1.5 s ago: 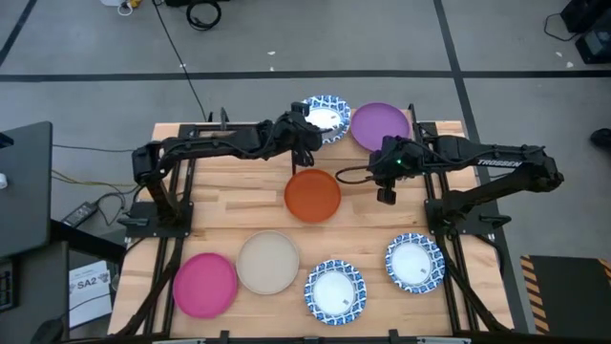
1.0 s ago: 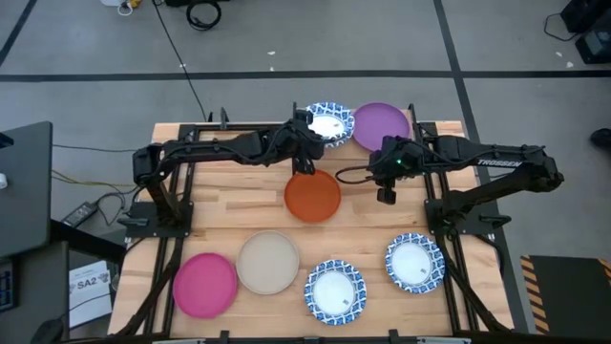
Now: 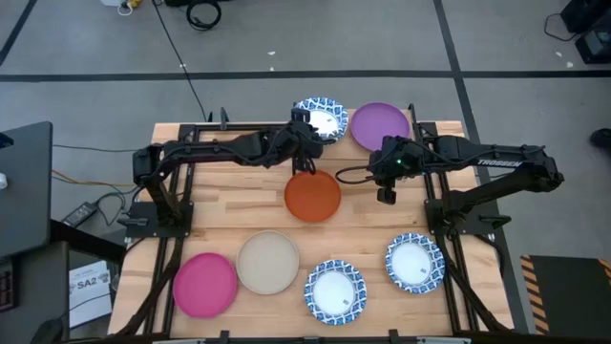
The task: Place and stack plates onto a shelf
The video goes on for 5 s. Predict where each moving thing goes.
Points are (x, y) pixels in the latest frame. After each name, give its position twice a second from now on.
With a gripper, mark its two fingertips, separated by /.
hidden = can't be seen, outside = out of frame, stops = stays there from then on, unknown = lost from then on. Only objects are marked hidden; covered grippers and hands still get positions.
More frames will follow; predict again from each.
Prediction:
robot's left gripper: (317, 128)/(317, 135) (316, 128)/(317, 137) (321, 139)/(321, 148) (315, 156)/(315, 165) (291, 178)/(292, 188) (265, 212)/(267, 221) (251, 229)/(254, 237) (245, 237)/(250, 243) (246, 240)/(251, 246) stops
robot's right gripper: (366, 178)/(367, 171) (366, 178)/(367, 171) (366, 178)/(367, 171) (366, 178)/(367, 171) (361, 188)/(362, 181) (355, 199)/(355, 192) (352, 202)/(352, 195) stops

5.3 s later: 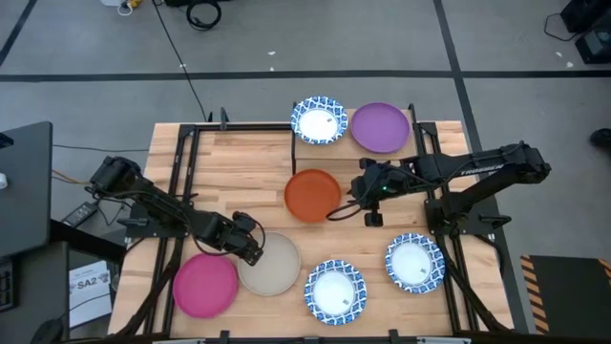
beige plate: (269, 264) (277, 242) (286, 220) (291, 194) (296, 178) (300, 170) (301, 169) (306, 162) (313, 145) (327, 133) (349, 125)
robot's left gripper: (250, 244)/(250, 244) (260, 232)/(260, 232) (259, 199)/(259, 199) (262, 172)/(262, 172) (263, 158)/(263, 158) (271, 154)/(271, 154) (271, 154)/(271, 155) (272, 155)/(274, 156) (272, 153)/(279, 159) (276, 160)/(283, 167) (276, 160)/(283, 167)
robot's right gripper: (348, 202)/(348, 195) (334, 198)/(334, 190) (325, 191)/(325, 183) (321, 174)/(323, 166) (324, 158)/(327, 152) (317, 153)/(321, 147) (319, 149)/(320, 148) (320, 146)/(320, 145) (327, 137)/(328, 136) (360, 106)/(361, 106) (400, 100)/(401, 100)

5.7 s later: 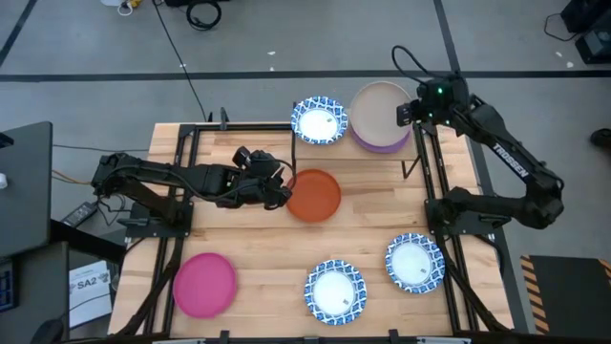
robot's left gripper: (276, 160)/(283, 167) (276, 160)/(283, 167) (276, 160)/(283, 167) (276, 160)/(283, 167) (276, 160)/(283, 167) (276, 160)/(283, 167) (276, 160)/(283, 167) (276, 161)/(284, 168) (284, 187)/(289, 194) (284, 196)/(289, 203) (288, 199)/(293, 207)
robot's right gripper: (404, 105)/(405, 105) (402, 108)/(403, 108) (401, 108)/(404, 108) (401, 108)/(404, 108) (398, 109)/(407, 107) (398, 109)/(408, 107) (398, 109)/(408, 107) (398, 110)/(408, 109) (393, 122)/(402, 119) (382, 138)/(390, 133) (366, 176)/(370, 167)

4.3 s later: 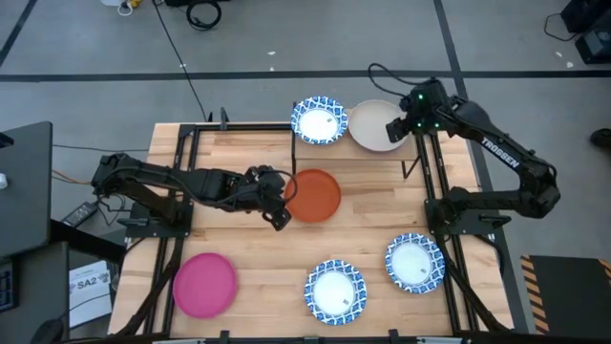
blue patterned paper plate: (335, 291) (335, 291) (335, 291) (335, 291) (335, 291) (335, 291) (335, 291) (335, 291) (335, 291) (331, 270) (323, 235)
robot's right gripper: (388, 127)/(397, 123) (372, 158)/(378, 150) (363, 197)/(366, 186) (364, 228)/(365, 215) (352, 252)/(353, 238) (342, 267)/(342, 254) (338, 267)/(338, 255) (338, 272)/(338, 260) (338, 268)/(338, 265) (337, 252)/(337, 252) (333, 210)/(333, 210)

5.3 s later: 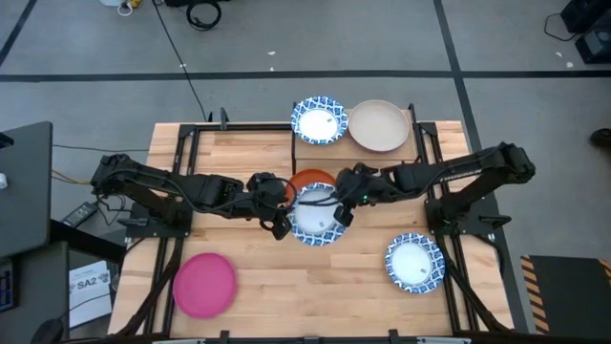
blue patterned paper plate: (317, 214) (315, 213) (314, 216) (312, 218) (311, 217) (313, 207) (320, 183) (326, 160) (328, 140) (324, 127) (319, 114)
robot's left gripper: (289, 200)/(294, 208) (289, 200)/(294, 208) (289, 200)/(294, 208) (289, 200)/(294, 207) (291, 203)/(291, 204) (291, 203)/(291, 204) (295, 201)/(295, 201) (308, 166)/(308, 166) (297, 112)/(297, 112) (287, 100)/(287, 100) (292, 106)/(292, 106)
robot's right gripper: (332, 195)/(332, 195) (329, 194)/(329, 194) (330, 199)/(330, 199) (325, 198)/(325, 198) (324, 198)/(325, 197) (323, 201)/(325, 196) (349, 188)/(351, 183) (366, 218)/(366, 211) (364, 248)/(364, 240) (361, 254)/(360, 247) (360, 254)/(359, 247)

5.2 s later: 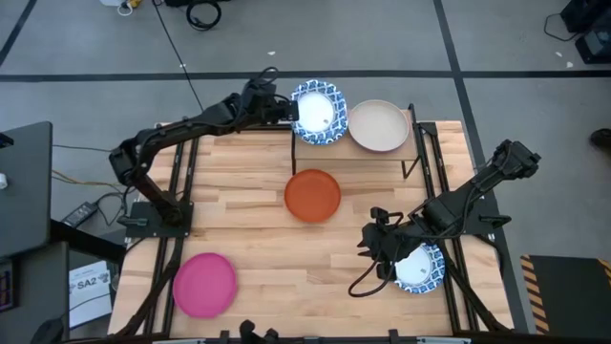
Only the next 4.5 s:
robot's left gripper: (293, 108)/(293, 108) (293, 108)/(294, 108) (293, 109)/(294, 109) (290, 108)/(296, 108) (289, 108)/(297, 108) (296, 116)/(302, 115) (288, 127)/(295, 126) (292, 119)/(299, 118) (289, 118)/(295, 121) (278, 173)/(282, 181)

